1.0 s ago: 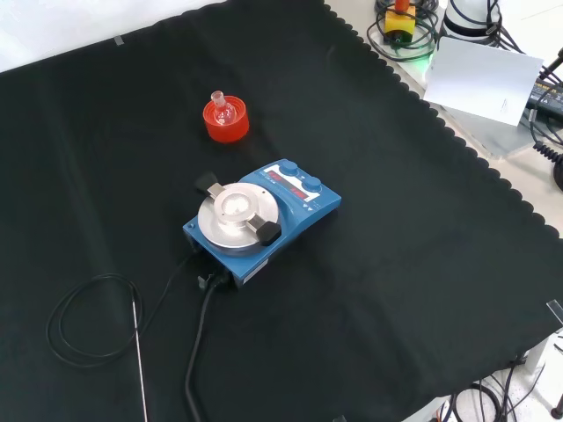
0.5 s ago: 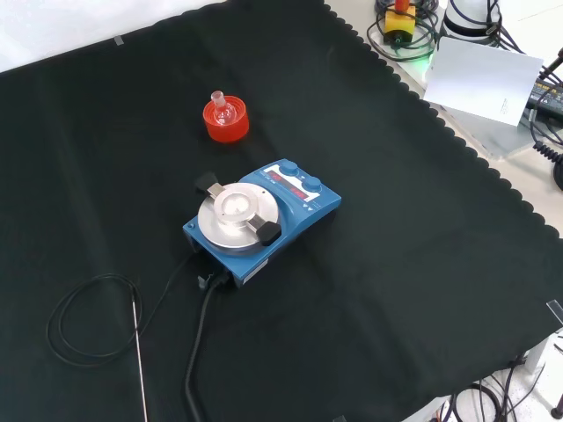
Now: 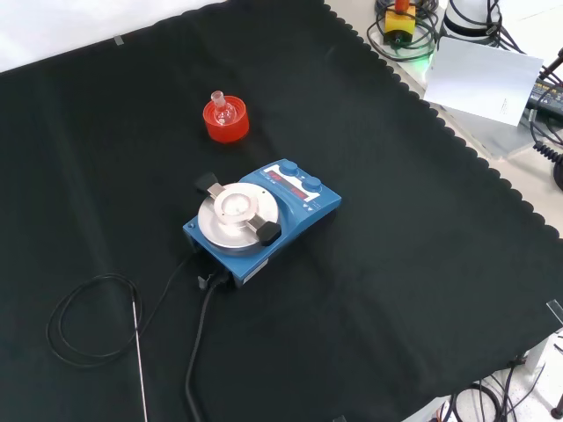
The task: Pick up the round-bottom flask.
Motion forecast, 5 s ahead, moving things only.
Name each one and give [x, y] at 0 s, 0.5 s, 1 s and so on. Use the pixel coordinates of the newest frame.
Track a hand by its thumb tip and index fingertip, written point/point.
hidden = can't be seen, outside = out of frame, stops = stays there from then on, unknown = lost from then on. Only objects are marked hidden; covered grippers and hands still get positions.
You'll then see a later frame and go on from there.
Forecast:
white five-fingered robot hand: outside outside outside [230, 40]/[184, 28] [227, 54]/[181, 43] [221, 76]/[178, 68] [221, 88]/[180, 80] [230, 91]/[190, 85] [238, 101]/[196, 94] [236, 103]/[196, 96] [233, 104]/[199, 94]

